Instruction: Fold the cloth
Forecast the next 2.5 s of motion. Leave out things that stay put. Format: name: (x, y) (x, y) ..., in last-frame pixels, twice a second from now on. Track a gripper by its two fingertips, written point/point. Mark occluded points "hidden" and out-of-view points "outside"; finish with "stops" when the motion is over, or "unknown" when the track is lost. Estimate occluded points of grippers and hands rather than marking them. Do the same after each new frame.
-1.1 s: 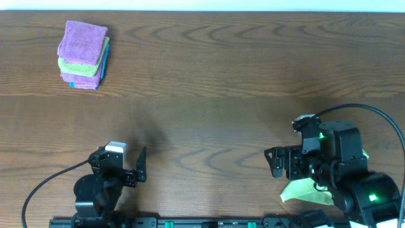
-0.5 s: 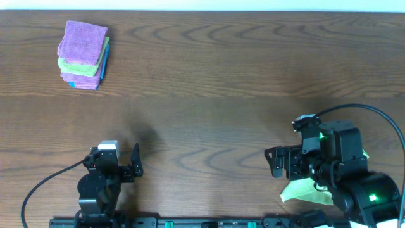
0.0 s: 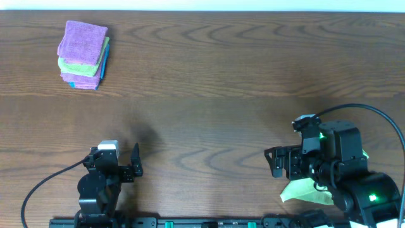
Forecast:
robot's right gripper: (266, 152)/(298, 148) (283, 139)/(320, 132) (278, 153)/(312, 148) (276, 156)/(308, 151) stops

